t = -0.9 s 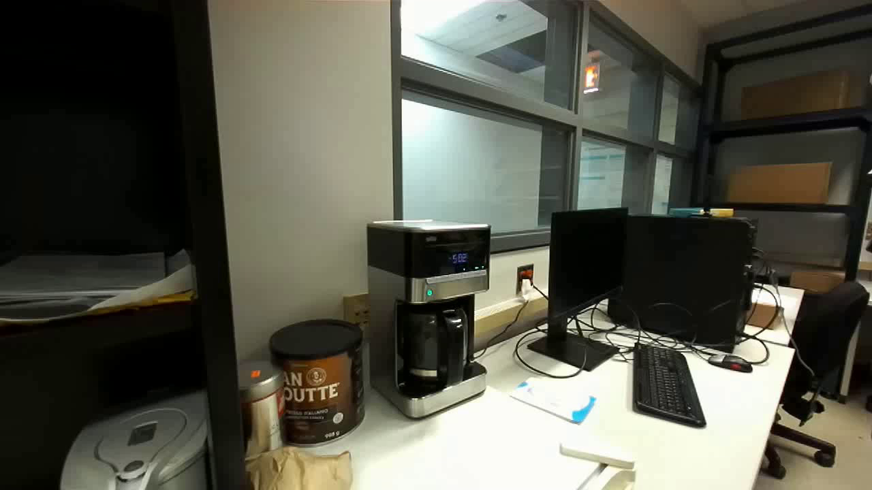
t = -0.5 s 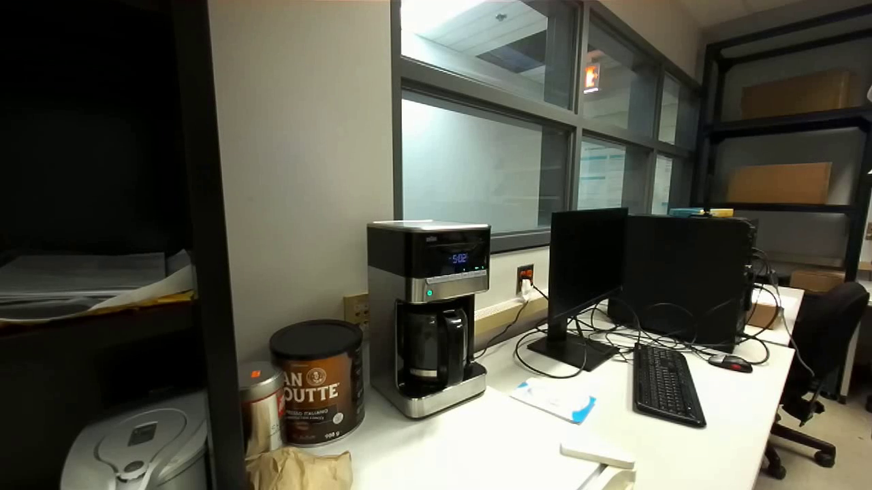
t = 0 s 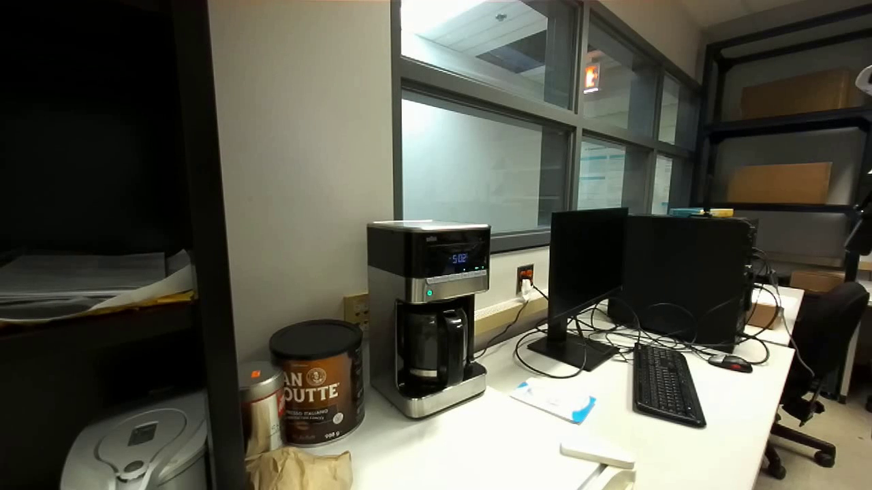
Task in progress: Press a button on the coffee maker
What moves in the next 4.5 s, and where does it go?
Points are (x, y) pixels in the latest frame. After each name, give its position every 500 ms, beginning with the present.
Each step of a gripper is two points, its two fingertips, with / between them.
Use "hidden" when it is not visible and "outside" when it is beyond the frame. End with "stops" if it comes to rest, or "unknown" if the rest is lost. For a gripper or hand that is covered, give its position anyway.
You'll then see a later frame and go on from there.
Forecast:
gripper: (856, 253)/outside (764, 238)/(789, 268) (675, 241)/(687, 263) (612, 250)/(613, 253) (558, 262)/(558, 262) (516, 269)/(516, 269) (494, 274)/(494, 274) (486, 274)/(486, 275) (485, 275)/(485, 275) (497, 281)/(497, 282)

